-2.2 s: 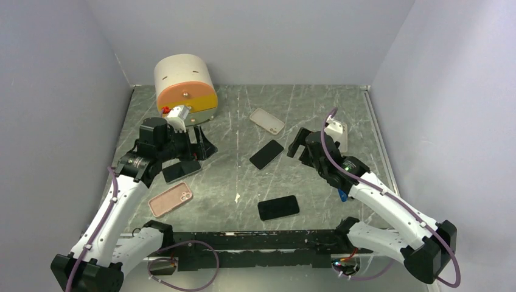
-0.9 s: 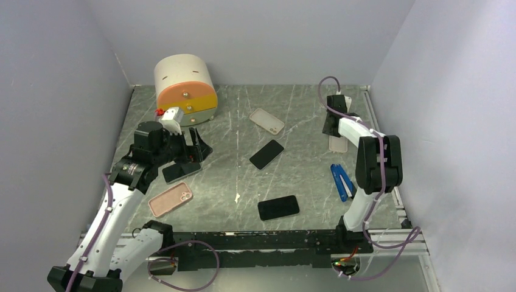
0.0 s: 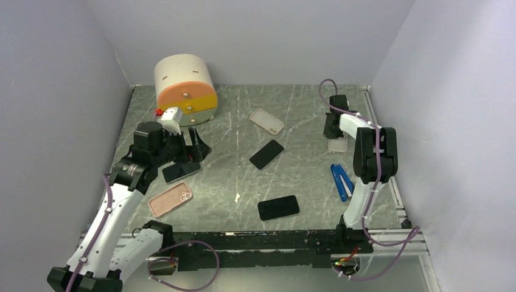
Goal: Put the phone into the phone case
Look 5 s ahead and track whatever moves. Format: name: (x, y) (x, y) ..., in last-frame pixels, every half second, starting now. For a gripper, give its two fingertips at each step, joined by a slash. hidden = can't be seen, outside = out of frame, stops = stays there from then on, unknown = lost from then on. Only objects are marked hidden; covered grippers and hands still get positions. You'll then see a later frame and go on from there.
beige phone case: (338, 137) (321, 149) (291, 167) (285, 177) stops
robot's left gripper: (190, 148)/(210, 148) (187, 148)/(208, 148) (182, 151)/(203, 149) stops
robot's right gripper: (330, 138)/(330, 138) (312, 145)/(313, 145) (283, 168)/(283, 168) (276, 178)/(277, 178) (271, 168)/(279, 170) (255, 146)/(269, 155) (262, 148)/(275, 159) stops

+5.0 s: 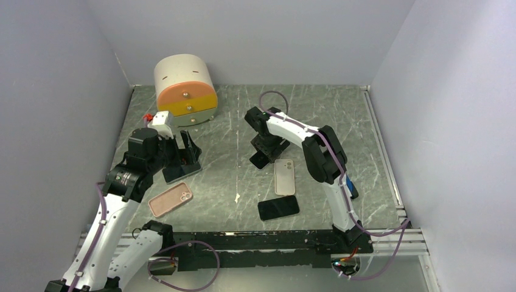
black phone: (266, 154) (264, 154) (261, 155) (260, 156) (270, 163) (278, 171) (282, 173) stops
robot's right gripper: (261, 152)/(273, 162) (256, 155)/(271, 161) (252, 158)/(268, 158) (253, 160)/(269, 159) (261, 164)/(278, 164) (271, 173)/(288, 173) (275, 176)/(292, 176) (277, 175)/(294, 176) stops

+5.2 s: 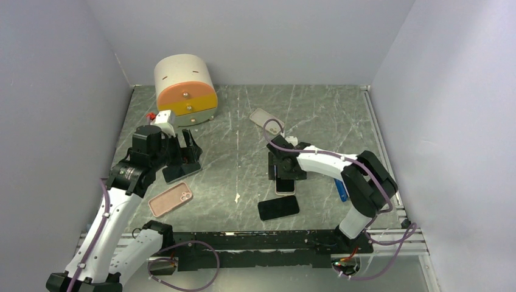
beige phone case: (285, 177) (278, 176) (267, 176) (262, 174) (255, 173) stops
black phone: (285, 175) (277, 174) (266, 173) (261, 171) (255, 170) stops
robot's left gripper: (179, 152)/(201, 149) (191, 163)/(209, 157) (207, 171)/(221, 162) (223, 164)/(234, 154) (232, 159)/(239, 148) (235, 164)/(243, 154) (239, 166)/(245, 158) (238, 165)/(245, 153) stops
robot's right gripper: (275, 178)/(297, 178) (269, 177)/(287, 176) (258, 178)/(275, 174) (253, 175)/(269, 170) (247, 177)/(263, 170) stops

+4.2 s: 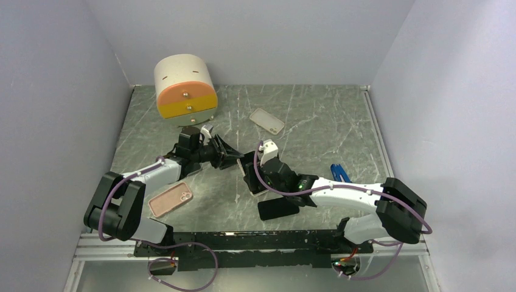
robot's left gripper: (240, 161)/(243, 156) (240, 161)/(243, 156) (242, 163)/(247, 156) (245, 161)/(246, 160) (244, 158)/(245, 157) (246, 161)/(246, 161) (246, 165)/(246, 165) (246, 167)/(246, 167) (246, 163)/(246, 163) (245, 156)/(245, 156) (244, 155)/(245, 156)
robot's right gripper: (245, 177)/(262, 170) (246, 176)/(262, 169) (246, 173)/(263, 167) (245, 171)/(262, 165) (248, 162)/(266, 153) (263, 160)/(271, 156) (259, 164)/(261, 159) (260, 163)/(260, 163) (258, 167)/(260, 163) (258, 170)/(258, 169) (258, 169)/(258, 168)

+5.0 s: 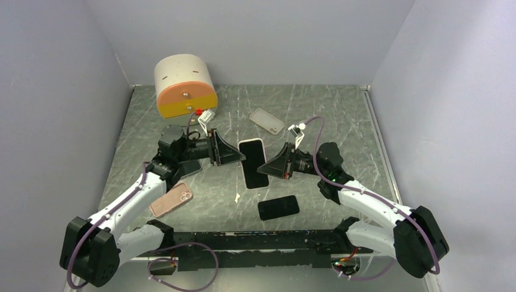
beige phone case: (253, 164) (252, 162) (251, 160) (252, 159) (251, 159) (250, 158) (254, 153) (257, 146) stops
black phone: (253, 164) (252, 162) (251, 160) (252, 159) (251, 159) (250, 158) (254, 153) (257, 146) stops
robot's left gripper: (244, 155)/(245, 156) (246, 159)/(248, 159) (247, 158)/(247, 158) (248, 155)/(248, 155) (246, 158)/(246, 158) (246, 156)/(246, 156) (247, 154)/(248, 154) (246, 159)/(248, 158) (246, 161)/(247, 161) (243, 161)/(247, 160) (218, 152)/(234, 154)

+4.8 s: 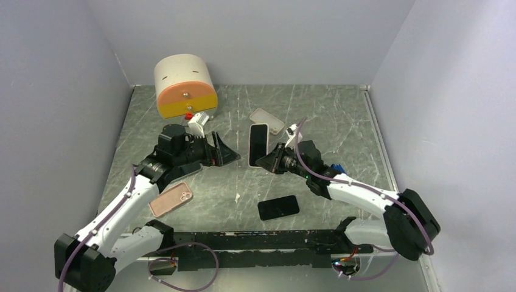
beige phone case: (259, 145) (256, 154) (252, 162) stops
black phone: (259, 145) (256, 154) (252, 162) stops
robot's left gripper: (226, 155)/(239, 155) (204, 157)/(223, 159) (199, 156)/(219, 160) (198, 155)/(218, 159) stops
robot's right gripper: (257, 162)/(258, 162) (251, 177)/(253, 177) (251, 171)/(258, 172) (259, 151)/(267, 153) (259, 148)/(262, 148) (260, 149)/(261, 149) (259, 150)/(261, 150) (261, 144)/(277, 145) (281, 174)/(298, 186) (279, 189)/(293, 205) (271, 201)/(283, 219)

